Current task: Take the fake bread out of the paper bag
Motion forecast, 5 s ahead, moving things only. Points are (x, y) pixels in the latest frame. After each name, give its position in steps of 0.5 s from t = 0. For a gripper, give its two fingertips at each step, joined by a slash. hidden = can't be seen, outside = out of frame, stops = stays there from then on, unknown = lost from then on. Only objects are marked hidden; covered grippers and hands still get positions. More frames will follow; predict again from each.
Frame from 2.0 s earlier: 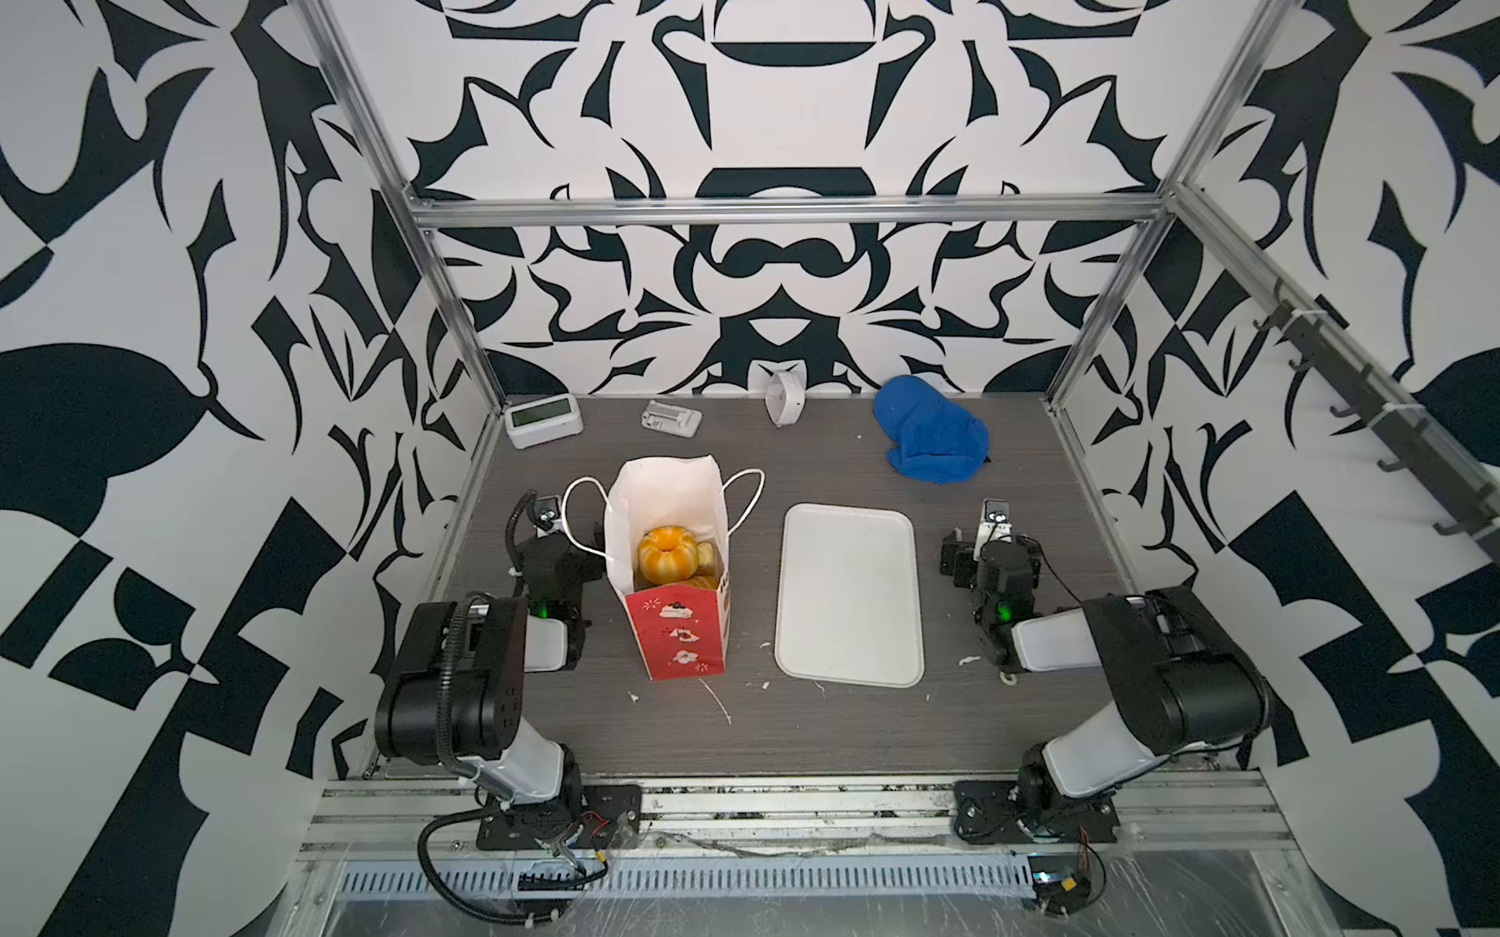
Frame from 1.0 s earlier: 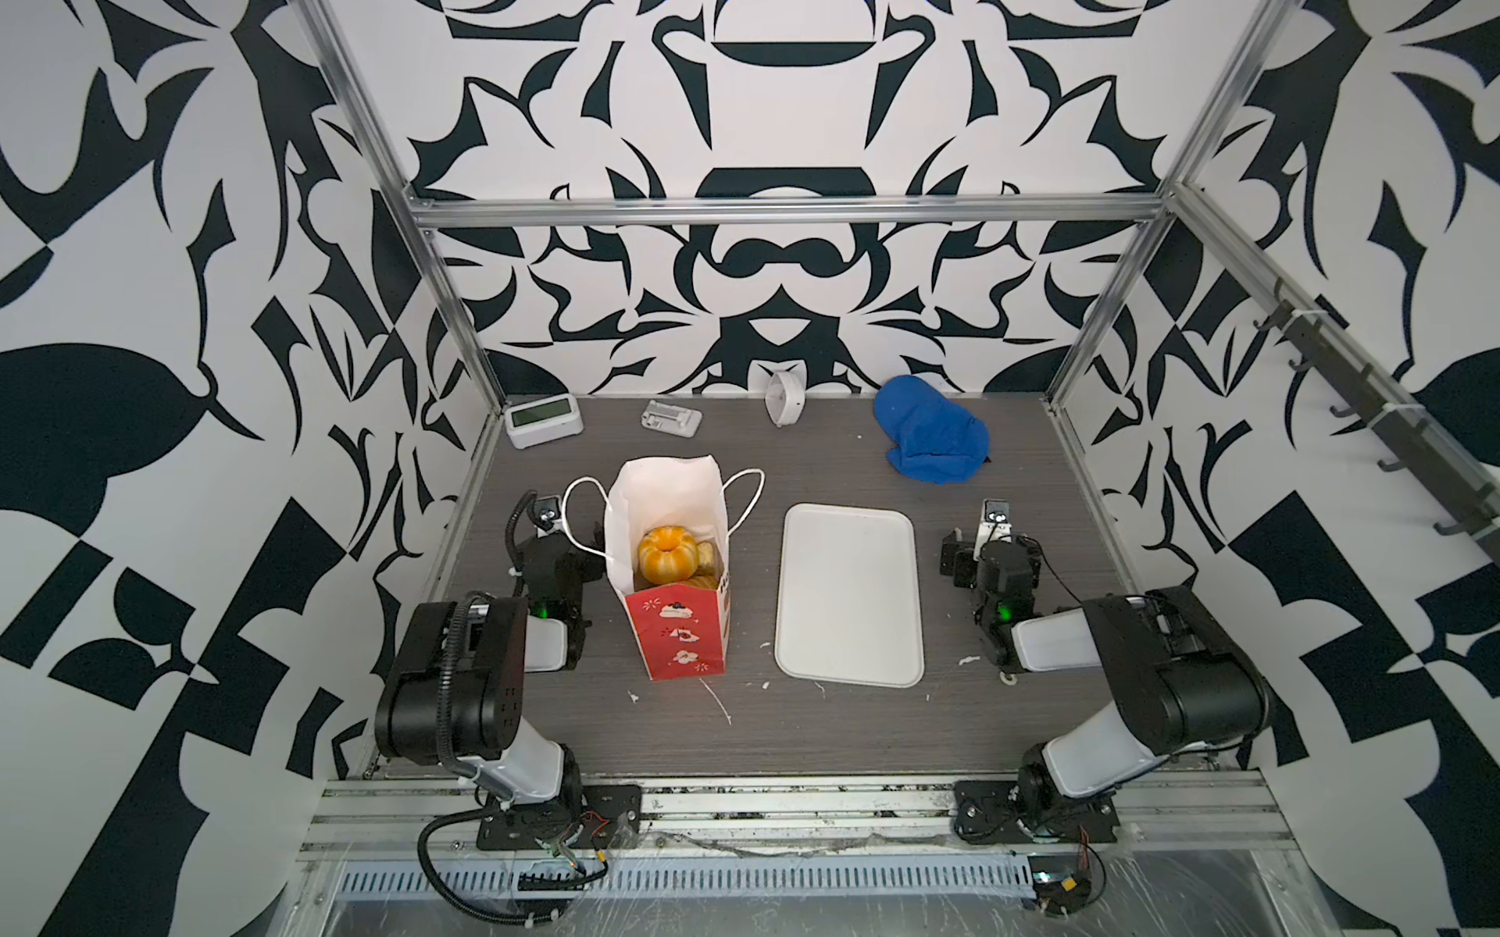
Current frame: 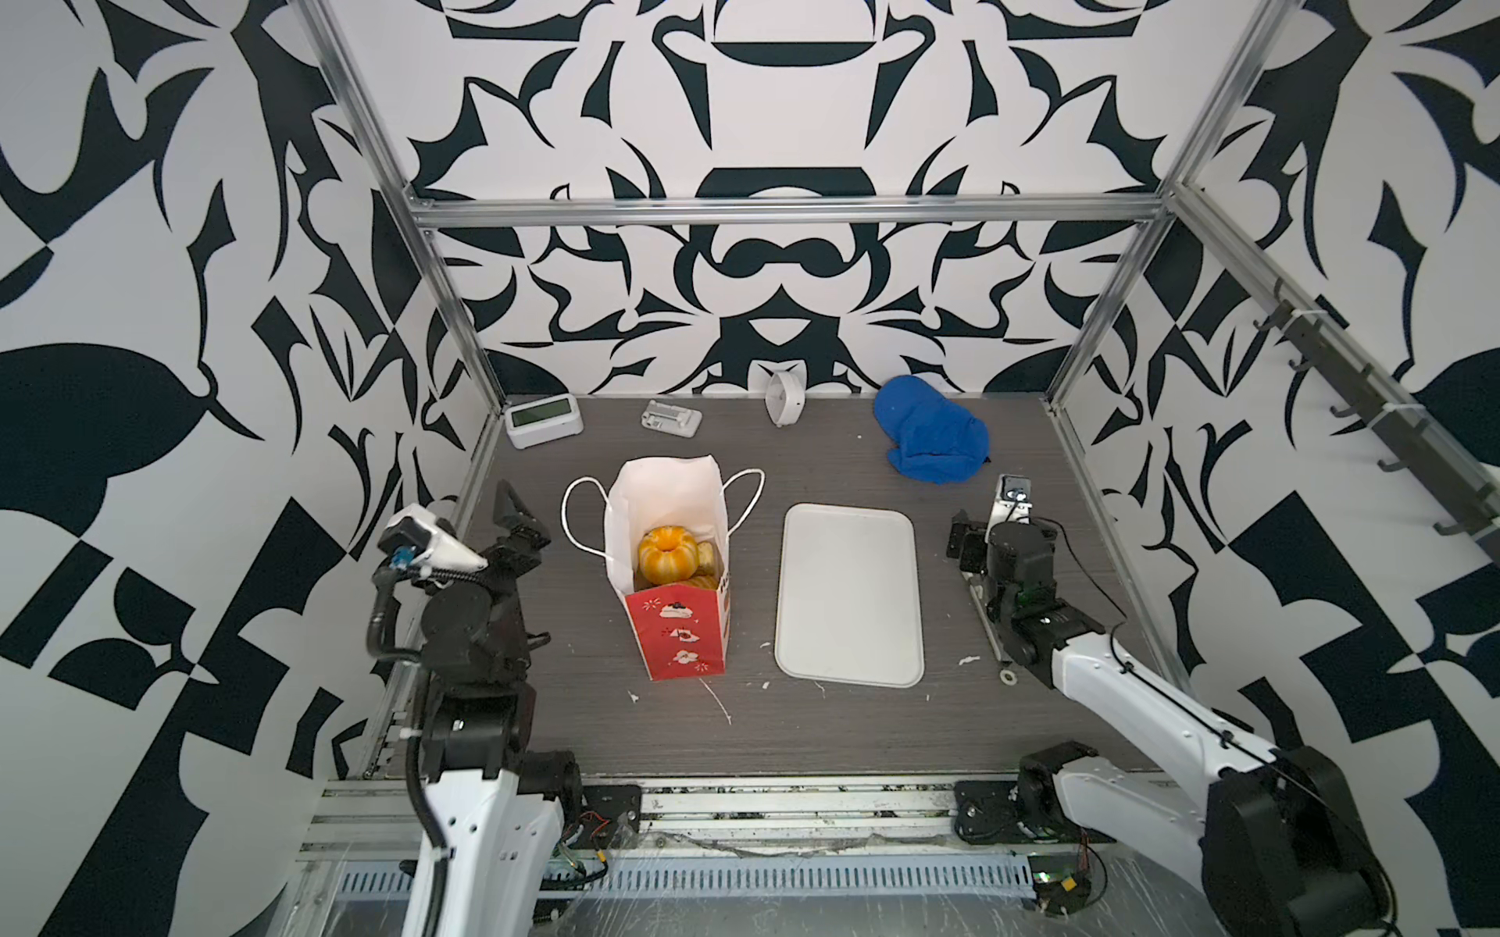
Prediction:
red and white paper bag: (673, 569) (673, 569) (673, 569) (672, 569) (669, 567) (664, 534) (659, 471) (661, 432) (667, 426) (681, 455) (697, 492)
round golden fake bread: (668, 555) (668, 555) (668, 555) (668, 555) (668, 553) (659, 519) (653, 460) (675, 434) (682, 422) (707, 452) (723, 478)
fake croissant: (701, 562) (701, 562) (701, 562) (700, 562) (699, 560) (683, 529) (655, 478) (642, 455) (649, 445) (661, 474) (681, 503)
robot's left gripper: (448, 518)/(507, 482) (529, 506)/(578, 482) (581, 551)/(619, 528) (597, 554)/(631, 533) (615, 542)/(625, 538) (621, 504)/(622, 504) (641, 409)/(642, 410) (637, 366)/(638, 367) (644, 387)/(645, 388) (674, 403)/(674, 403) (701, 439)/(702, 439)
robot's right gripper: (963, 513)/(1023, 521) (952, 528)/(1012, 533) (941, 537)/(998, 542) (936, 542)/(992, 547) (936, 542)/(992, 547) (935, 542)/(991, 547) (934, 541)/(990, 545) stops

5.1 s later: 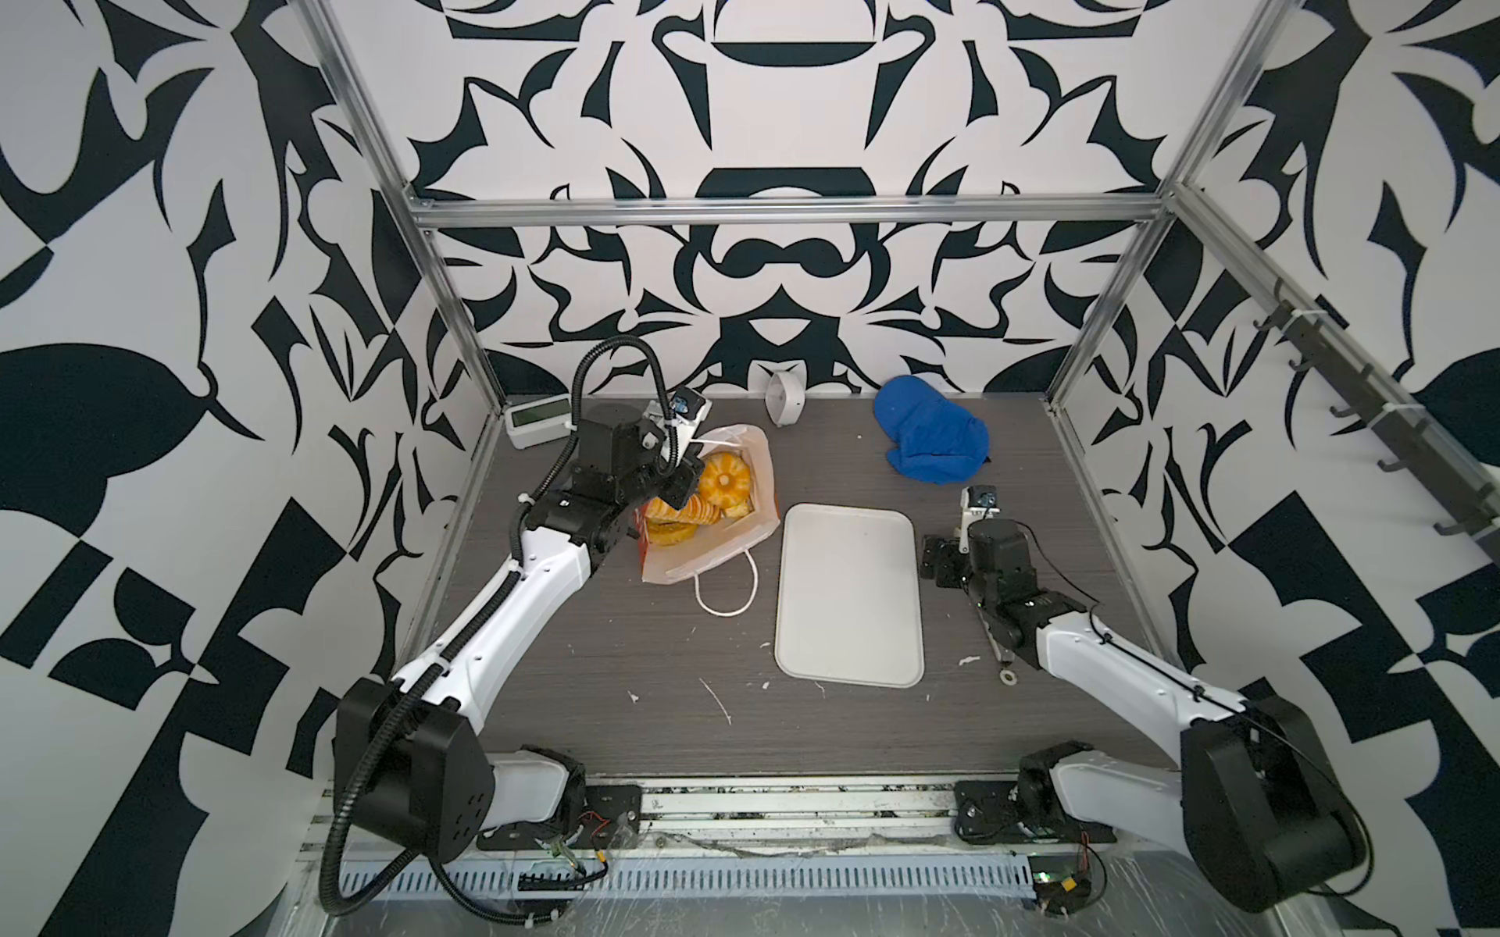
red and white paper bag: (701, 501) (701, 525) (697, 528) (679, 525) (668, 521) (665, 519) (662, 516) stops
metal tongs with cream tips: (982, 602) (982, 602) (982, 602) (982, 602) (982, 602) (982, 602) (981, 602) (978, 601) (970, 595) (943, 587) (901, 574)
robot's left gripper: (699, 445)/(700, 445) (719, 478)/(720, 479) (721, 514)/(722, 515) (701, 514)/(702, 514) stops
robot's right gripper: (924, 539)/(977, 542) (899, 549)/(947, 553) (887, 571)/(929, 578) (901, 587)/(949, 597) (957, 588)/(1019, 602) (970, 612)/(1034, 630) (960, 618)/(1019, 638) (956, 616)/(1005, 633) (955, 612)/(1003, 628) (972, 613)/(982, 617) (925, 601)/(935, 603)

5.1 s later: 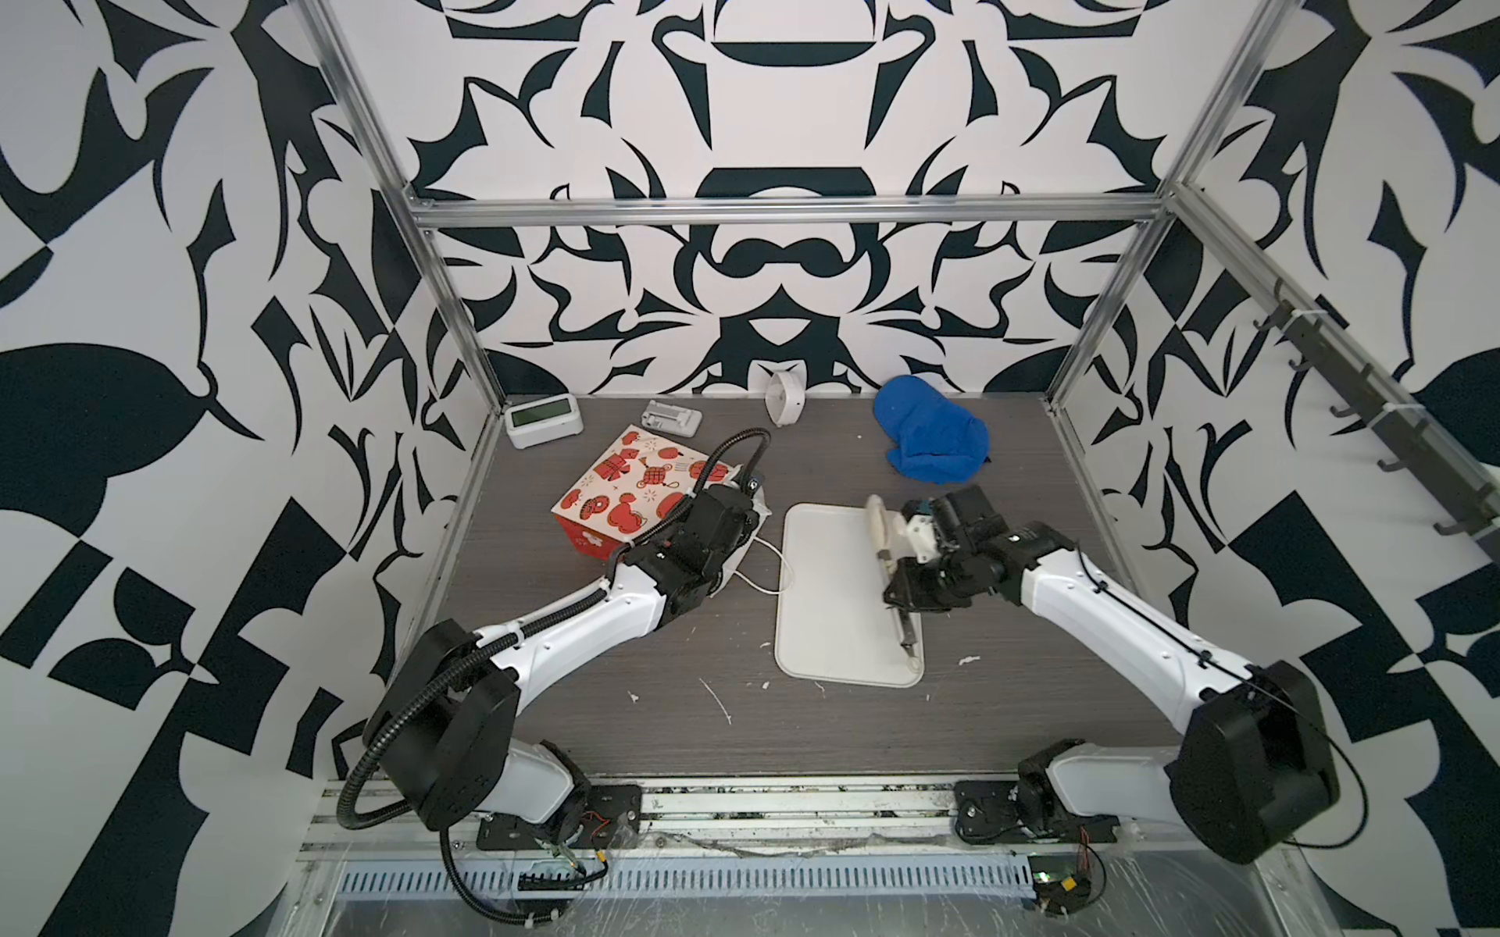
metal tongs with cream tips: (893, 572) (843, 570) (793, 568) (751, 563) (756, 541) (756, 536) (749, 536) (738, 532) (733, 527) (753, 534) (797, 553)
robot's right gripper: (885, 599)/(895, 599) (787, 619)/(794, 618) (737, 602)/(747, 602) (731, 586)/(745, 586) (758, 551)/(772, 553) (758, 553)/(773, 556) (756, 546)/(770, 550) (747, 540)/(760, 546) (745, 541)/(754, 545) (758, 545)/(768, 548) (792, 565)/(802, 565)

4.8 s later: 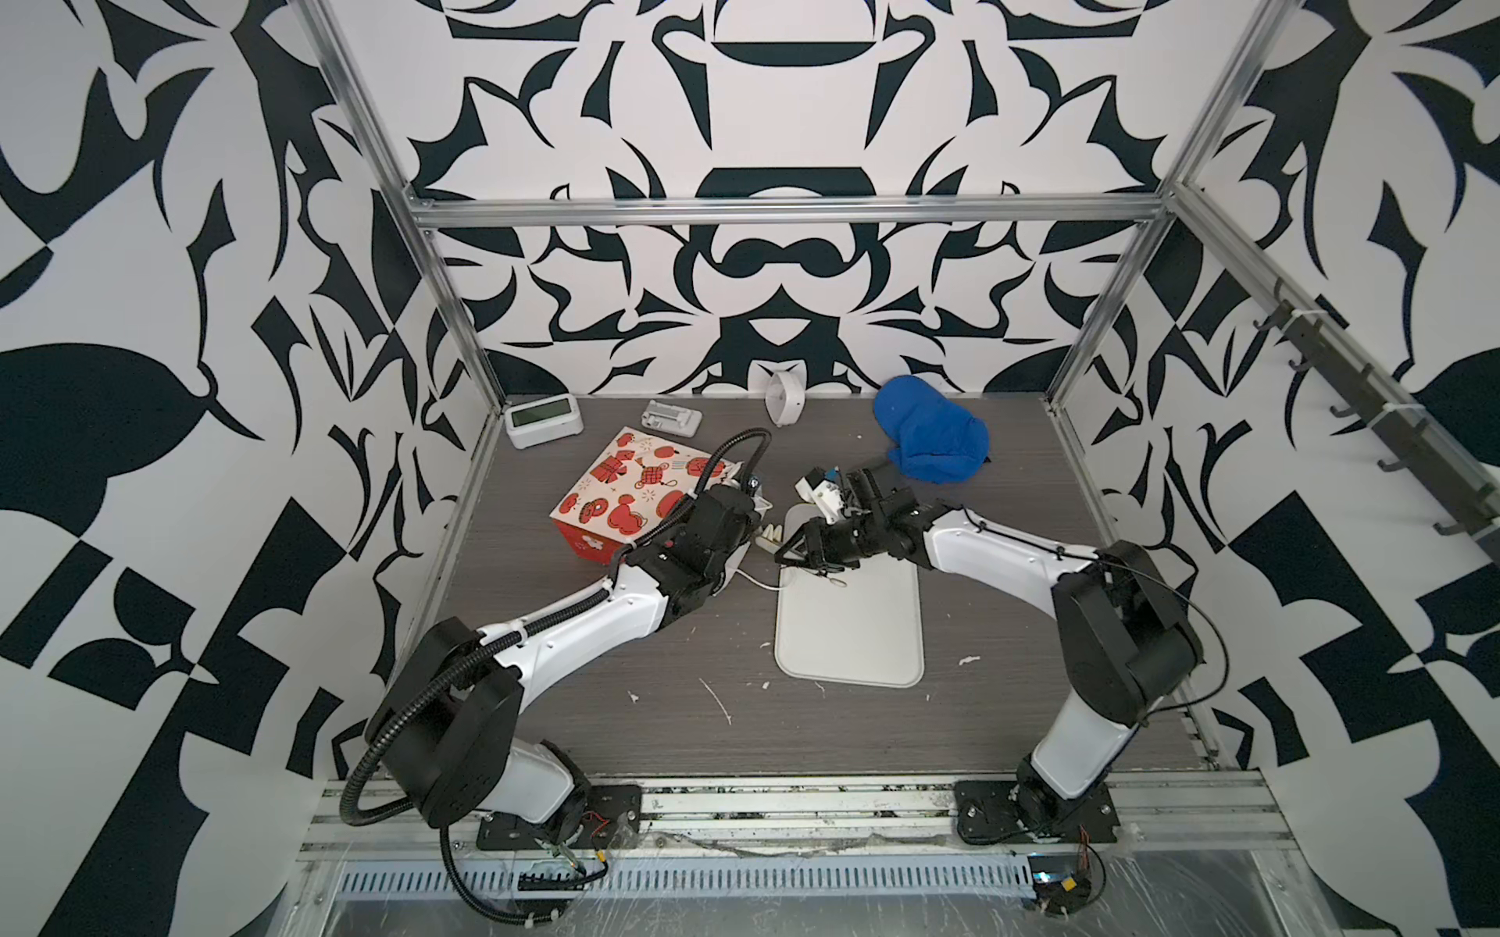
round golden fake bread: hidden (770, 532) (847, 533) (907, 526) (892, 520) (871, 522) (863, 533) (834, 541) (805, 543) (810, 526) (816, 525)
metal tongs with cream tips: (778, 543) (831, 565) (901, 577) (941, 569) (920, 568) (896, 576) (884, 589) (868, 599) (856, 600) (857, 591) (853, 588)
robot's right gripper: (776, 559)/(786, 561) (825, 578)/(836, 577) (909, 597)/(924, 593) (940, 586)/(956, 579) (919, 578)/(932, 567) (897, 590)/(909, 580) (880, 607)/(893, 598) (855, 626)/(867, 618) (859, 629)/(872, 621) (855, 622)/(868, 614) (843, 617)/(856, 609)

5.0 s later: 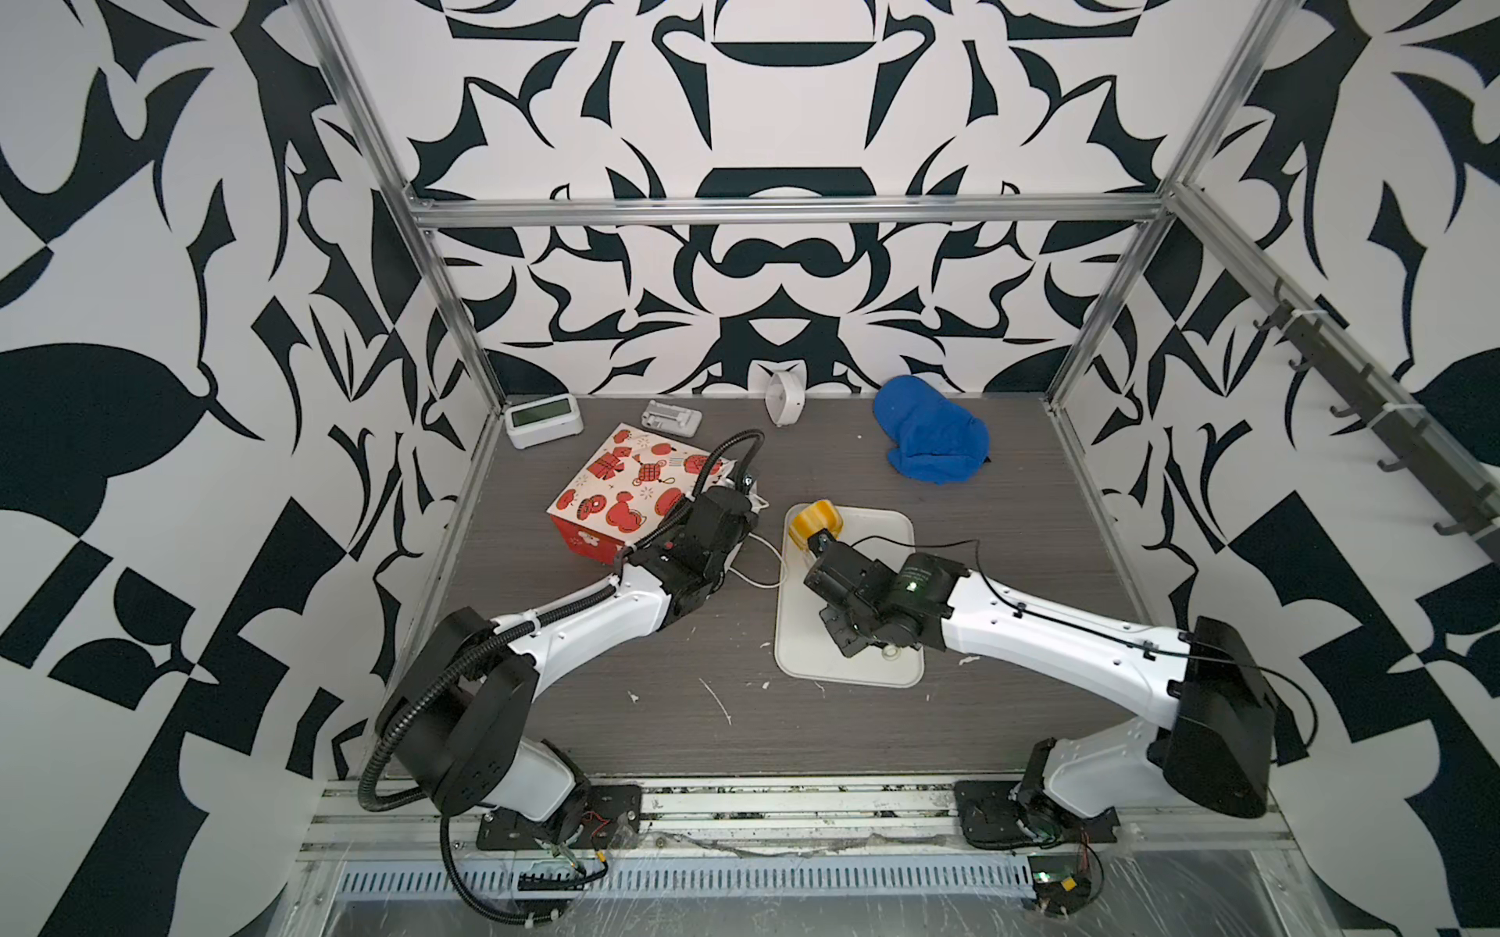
round golden fake bread: (816, 525) (816, 525) (813, 525) (802, 513) stops
metal tongs with cream tips: (853, 588) (867, 593) (870, 579) (848, 560) (842, 557) (844, 552) (842, 545) stops
robot's right gripper: (843, 617)/(856, 609) (871, 612)/(885, 604) (870, 597)/(883, 589) (849, 575)/(861, 567) (840, 577)/(852, 569) (835, 572)/(847, 564) (833, 556)/(851, 541) (837, 555)/(859, 537) (836, 560)/(863, 542) (830, 552)/(857, 536) (824, 555)/(850, 540)

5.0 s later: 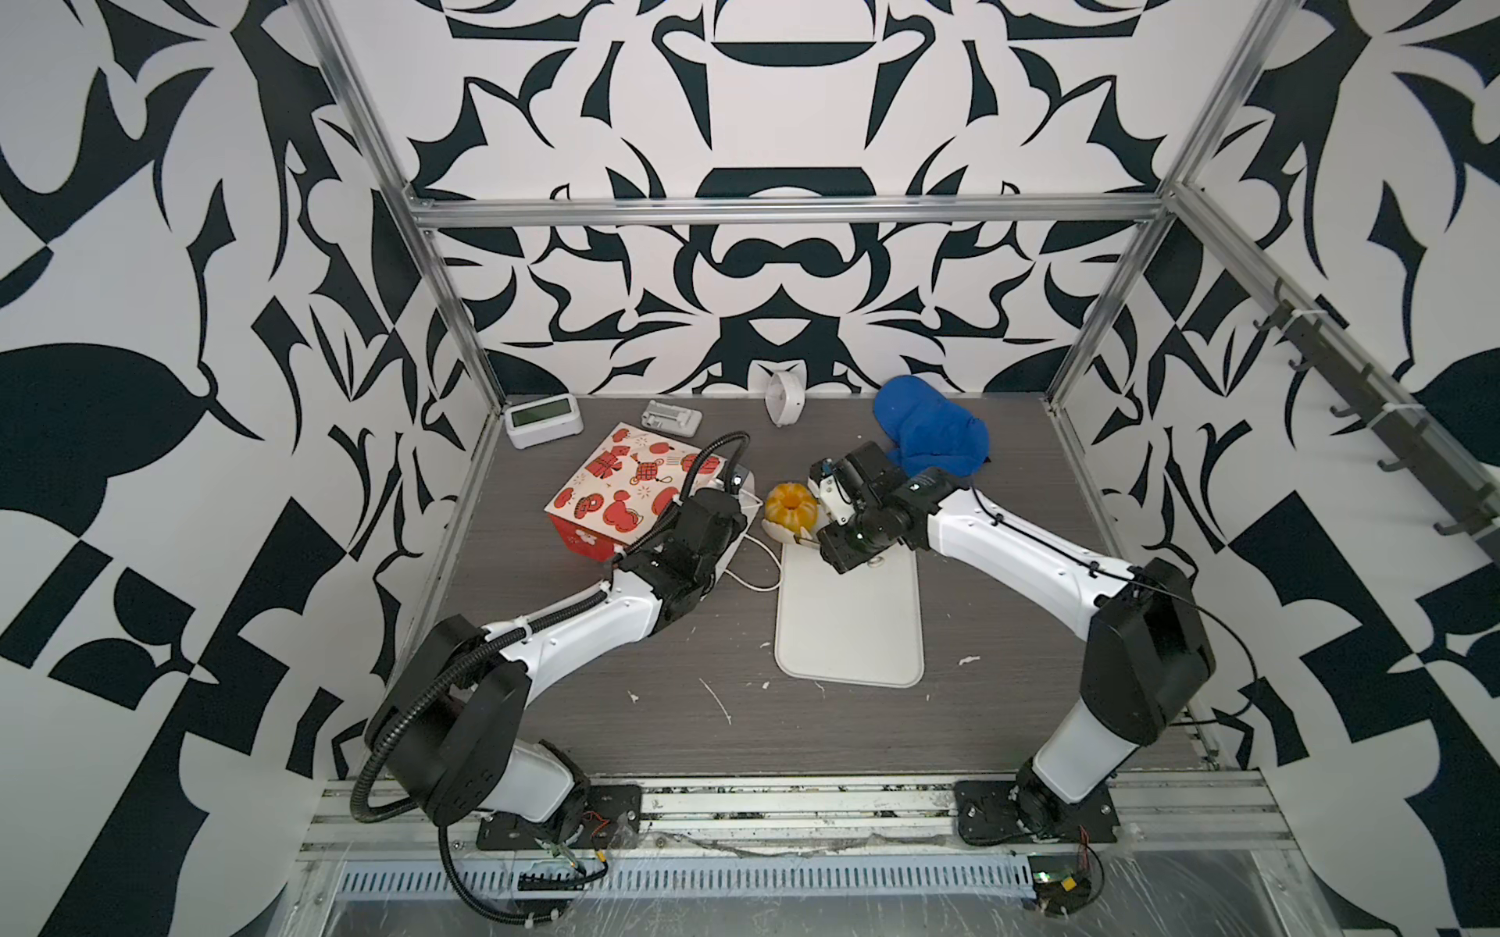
round golden fake bread: (792, 508) (792, 508) (805, 504) (823, 535) (823, 539) (823, 539) (823, 539) hidden hidden (823, 539) (823, 539)
metal tongs with cream tips: (834, 541) (834, 541) (852, 548) (865, 575) (867, 578) (870, 576) (804, 581) (757, 576) (735, 566) (725, 576) (717, 597)
robot's right gripper: (824, 555)/(850, 540) (823, 556)/(844, 545) (843, 561)/(863, 550) (856, 590)/(877, 580) (856, 595)/(885, 583) (867, 586)/(893, 574) (791, 593)/(811, 579) (752, 585)/(773, 569) (725, 574)/(746, 560) (719, 583)/(739, 571) (705, 606)/(727, 589)

